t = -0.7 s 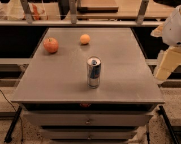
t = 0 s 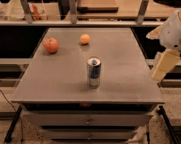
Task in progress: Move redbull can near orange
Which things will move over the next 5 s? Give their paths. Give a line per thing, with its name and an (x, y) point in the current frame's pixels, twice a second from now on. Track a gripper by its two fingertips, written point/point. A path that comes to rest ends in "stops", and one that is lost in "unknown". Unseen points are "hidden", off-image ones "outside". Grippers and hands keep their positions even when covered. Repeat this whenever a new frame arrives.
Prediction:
Red Bull can: (94, 72) (94, 72) (94, 72) (94, 72) (94, 72) (94, 72) (94, 72) (94, 71) (94, 70) (95, 67) (99, 60)
robot gripper: (147, 36)/(153, 81) (136, 40)/(141, 82) (125, 44)/(129, 83) (117, 48)/(121, 85) (114, 53)/(118, 89) (105, 57)/(109, 90) (99, 58)/(102, 89) (98, 61)/(99, 85) (97, 64)/(97, 81) (98, 65)/(97, 77) (102, 57)/(101, 69)

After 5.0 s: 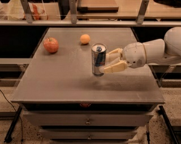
Red Bull can: (99, 60) (98, 57) (99, 50) (100, 42) (101, 36) (98, 34) (95, 33) (93, 34) stops
robot gripper: (102, 57)/(101, 69) (101, 55)/(101, 67) (102, 50)/(101, 60) (102, 42)/(102, 51) (103, 37)/(102, 44) (100, 35)/(99, 41) (97, 34)/(96, 40) (95, 34)/(94, 40) (95, 35)/(94, 41) (96, 35)/(94, 42) (100, 32)/(94, 44)

